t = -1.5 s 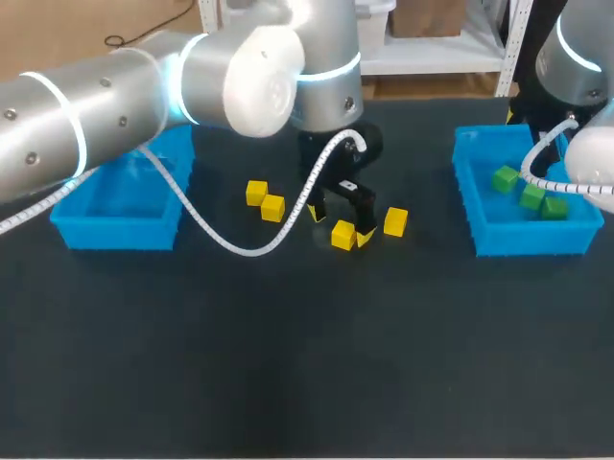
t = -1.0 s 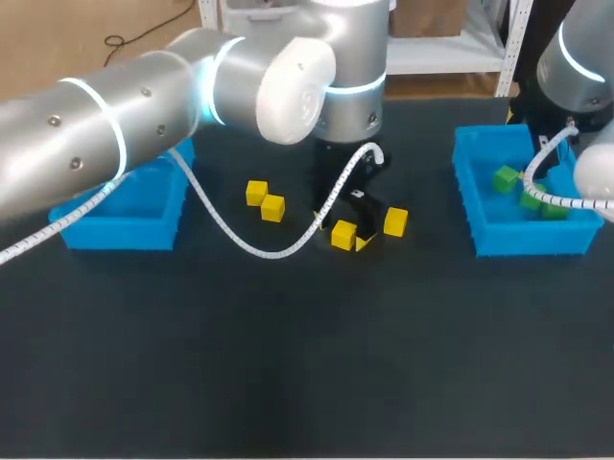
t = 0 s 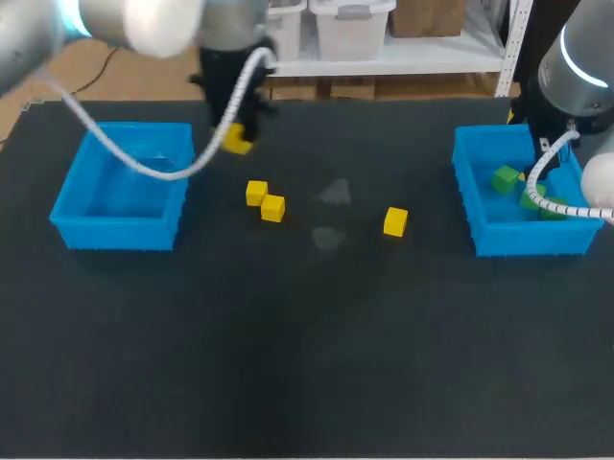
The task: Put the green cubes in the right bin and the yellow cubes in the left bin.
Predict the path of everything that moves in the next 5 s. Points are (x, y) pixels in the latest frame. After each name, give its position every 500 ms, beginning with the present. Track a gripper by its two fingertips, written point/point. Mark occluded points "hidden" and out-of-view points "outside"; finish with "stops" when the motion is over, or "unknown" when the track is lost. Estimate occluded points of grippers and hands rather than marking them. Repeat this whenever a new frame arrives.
yellow cube: (235, 139) (189, 167) (143, 194) (125, 205) stops
yellow cube: (395, 221) (395, 221) (395, 221) (395, 221) (395, 221) (395, 221) (388, 214) (354, 174) (290, 159) (182, 179) (135, 195)
robot's left gripper: (226, 142)/(243, 149) (112, 171)/(133, 173) (182, 138)/(237, 148) (316, 173)/(361, 187) (361, 188)/(406, 206) (372, 206)/(415, 229) (379, 218)/(410, 237) (385, 198)/(400, 206) (265, 130)/(283, 137) (128, 156)/(149, 157) (133, 150)/(189, 159)

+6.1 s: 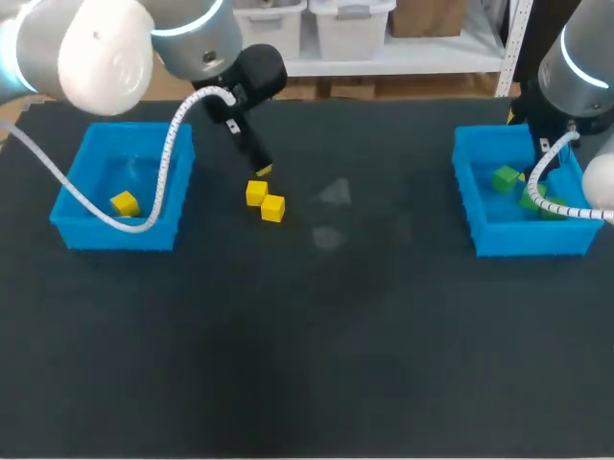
yellow cube: (272, 208) (272, 208) (272, 208) (272, 208) (272, 208) (246, 161) (208, 122) (136, 119) (128, 145) (120, 170) (113, 191)
robot's left gripper: (241, 132)/(263, 171) (265, 178)/(261, 219) (285, 186)/(259, 219) (289, 193)/(264, 221) (276, 200)/(264, 221) (273, 181)/(271, 192) (204, 117)/(208, 129) (122, 122)/(134, 134) (167, 107)/(193, 143) (242, 155)/(245, 195) (264, 168)/(258, 204)

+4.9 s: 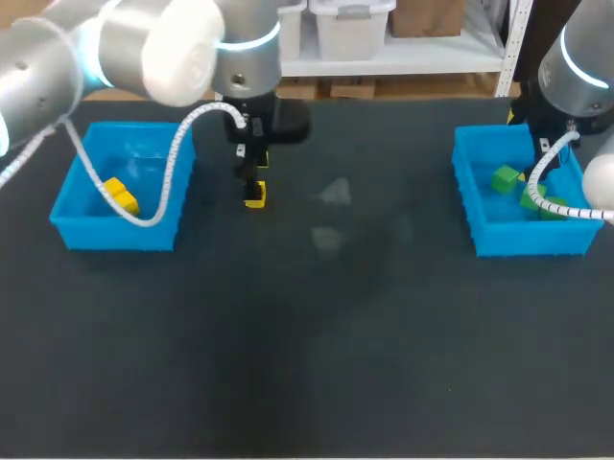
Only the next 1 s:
robot's left gripper: (262, 167)/(256, 204) (260, 174)/(255, 208) (252, 187)/(250, 213)

